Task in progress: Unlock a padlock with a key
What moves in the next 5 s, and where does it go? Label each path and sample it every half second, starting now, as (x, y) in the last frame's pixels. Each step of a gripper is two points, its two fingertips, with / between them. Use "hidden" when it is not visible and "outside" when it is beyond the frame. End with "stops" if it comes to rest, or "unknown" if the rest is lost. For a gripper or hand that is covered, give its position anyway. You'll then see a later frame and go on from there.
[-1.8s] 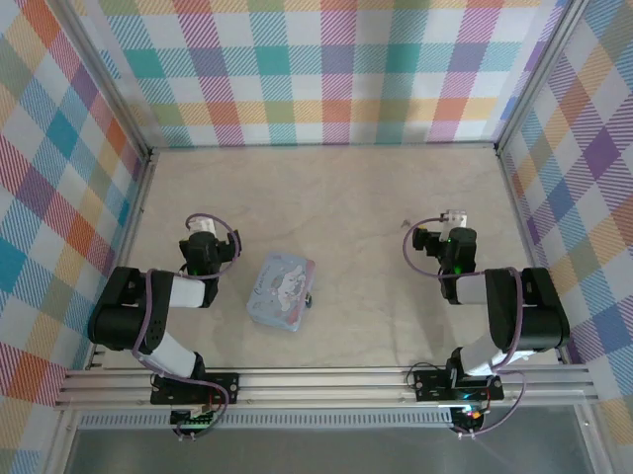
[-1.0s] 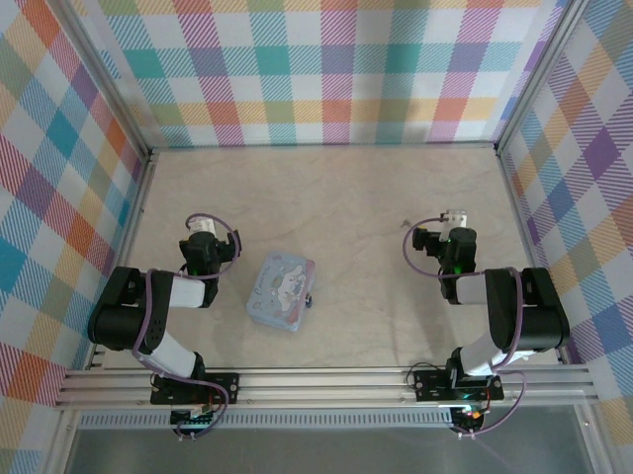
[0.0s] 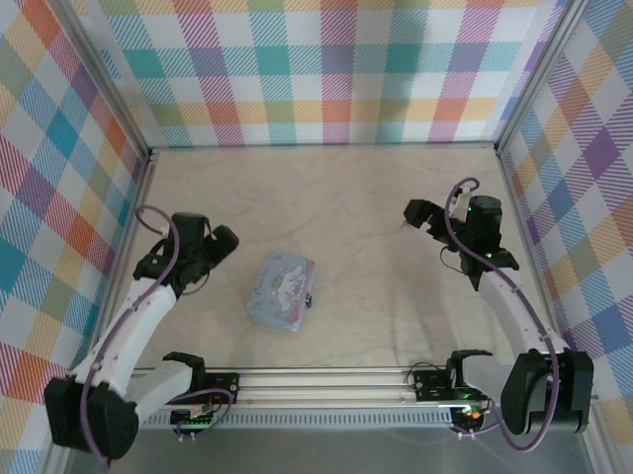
light blue cartoon tin box: (281, 291) (281, 291) (289, 286) (308, 276) (320, 266) (326, 263) (325, 257) (330, 243) (332, 237) stops
small blue padlock: (309, 300) (309, 300) (312, 299) (321, 294) (324, 289) (326, 288) (325, 283) (330, 268) (331, 262) (331, 262) hidden
robot's left gripper: (200, 259)/(227, 239) (221, 323)/(247, 300) (256, 307)/(280, 286) (268, 281)/(294, 262) (282, 255)/(308, 240) (292, 252)/(317, 237) (293, 254)/(318, 240) (298, 233)/(324, 220) (282, 232)/(308, 216) (283, 239)/(311, 229) (325, 253)/(355, 252)
robot's right gripper: (411, 202)/(436, 214) (354, 229)/(379, 236) (323, 233)/(348, 236) (317, 237)/(333, 239) (328, 243)/(344, 244) (350, 247)/(368, 249) (347, 251)/(359, 253) (352, 230)/(364, 233) (356, 227)/(374, 231) (397, 212)/(414, 216) (403, 213)/(417, 216)

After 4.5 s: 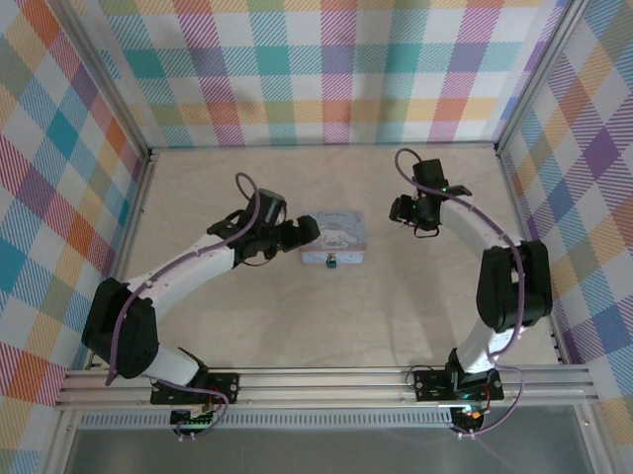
small silver keys: (405, 224) (405, 224) (405, 224) (405, 221) (405, 208) (405, 195) (384, 209) (369, 218) stops
robot's left gripper: (285, 240)/(314, 232) (326, 253)/(356, 252) (332, 258)/(361, 257) (331, 260)/(361, 260) (329, 259)/(359, 258) (310, 232)/(342, 227) (342, 202)/(359, 204) (365, 209)/(372, 213) (372, 219)/(373, 220) (365, 218)/(371, 222) (365, 216)/(372, 221)
robot's right gripper: (398, 212)/(415, 216) (403, 213)/(417, 215) (407, 216)/(418, 217) (411, 215)/(412, 215) (411, 210)/(412, 210) (413, 184)/(414, 185) (386, 198)/(386, 199) (374, 208)/(374, 208) stops

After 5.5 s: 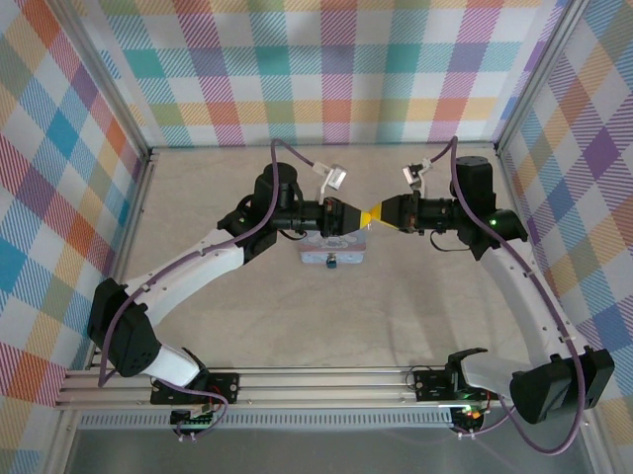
robot's left gripper: (368, 215)/(371, 217) (366, 213)/(372, 217) (369, 215)/(372, 217) (368, 214)/(373, 218) (369, 214)/(374, 219) (372, 222)/(375, 225) (368, 220)/(374, 225) (369, 221)/(372, 224) (369, 221)/(371, 223) (368, 224)/(368, 225) (367, 232)/(367, 232)

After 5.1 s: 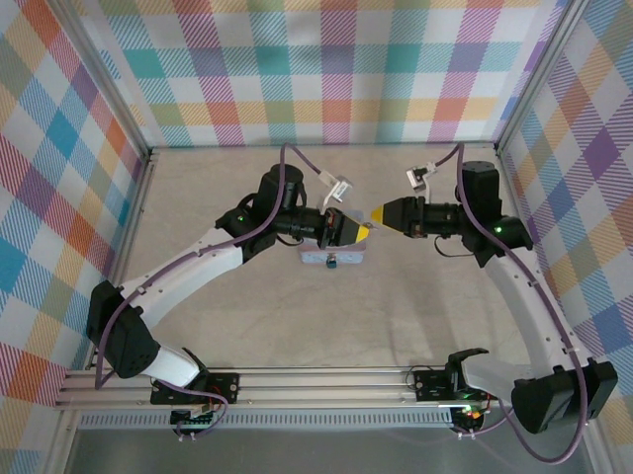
small silver keys: (370, 226) (367, 228) (363, 228) (364, 227) (365, 210) (364, 201) (365, 202) (367, 201) (367, 202) (367, 203) (361, 209)
robot's left gripper: (368, 231)/(368, 232) (369, 233)/(369, 234) (364, 230)/(368, 236) (340, 217)/(351, 225) (350, 205)/(358, 207) (363, 207)/(367, 208) (363, 207)/(367, 208) (362, 207)/(367, 209) (363, 204)/(367, 205) (364, 205)/(365, 205) (360, 207)/(360, 207)
robot's right gripper: (373, 212)/(378, 214) (367, 222)/(369, 223) (366, 221)/(367, 221) (369, 217)/(369, 217) (374, 202)/(374, 202) (374, 191)/(374, 191) (375, 193)/(375, 193) (378, 192)/(378, 192) (377, 194)/(377, 194) (377, 195)/(377, 195) (380, 206)/(381, 209)

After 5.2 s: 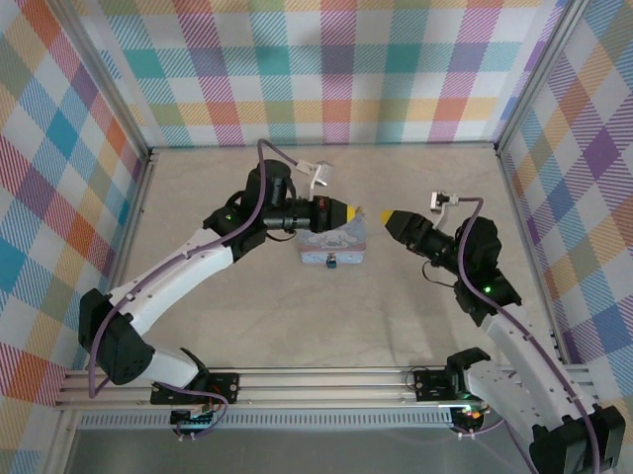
small silver keys: (359, 211) (348, 250) (352, 256) (353, 254) (353, 254) (352, 255) (352, 254) (366, 234) (381, 228) hidden hidden
robot's left gripper: (352, 211)/(352, 211) (338, 247)/(339, 247) (343, 251)/(344, 251) (346, 248)/(346, 248) (346, 249)/(346, 249) (346, 249)/(346, 249) (307, 222)/(321, 228) (280, 256)/(306, 256) (284, 221)/(313, 216) (307, 207)/(332, 200) (314, 208)/(339, 199)
robot's right gripper: (386, 209)/(394, 214) (368, 228)/(373, 229) (358, 235)/(360, 234) (353, 244)/(354, 243) (354, 246)/(354, 246) (354, 247)/(354, 247) (357, 243)/(357, 243) (370, 228)/(371, 227) (388, 224)/(388, 224) (396, 224)/(396, 224) (396, 226)/(397, 226)

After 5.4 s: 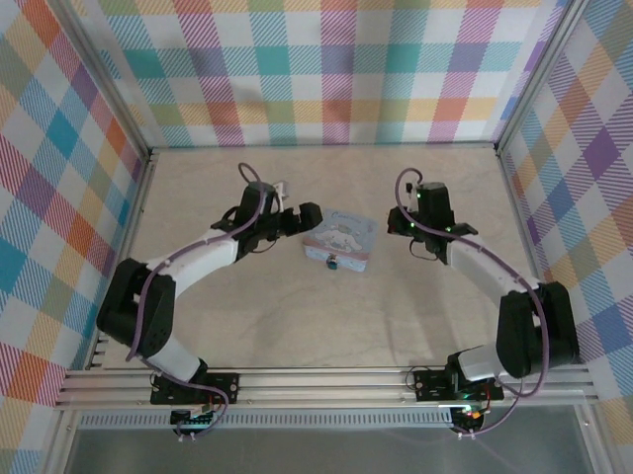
robot's left gripper: (293, 220)/(321, 215) (310, 251)/(337, 259) (325, 259)/(350, 272) (333, 255)/(355, 267) (348, 261)/(364, 273) (350, 261)/(363, 269) (347, 258)/(359, 263) (343, 258)/(348, 259) (337, 257)/(342, 259) (336, 258)/(338, 259) (332, 264)/(334, 264)
robot's right gripper: (395, 211)/(396, 212) (382, 195)/(383, 195) (376, 201)/(376, 201) (371, 202)/(371, 202) (371, 200)/(371, 200) (370, 200)/(371, 200) (371, 201)/(371, 201) (371, 202)/(371, 202) (370, 204)/(370, 204) (370, 205)/(370, 205) (378, 205)/(378, 205)

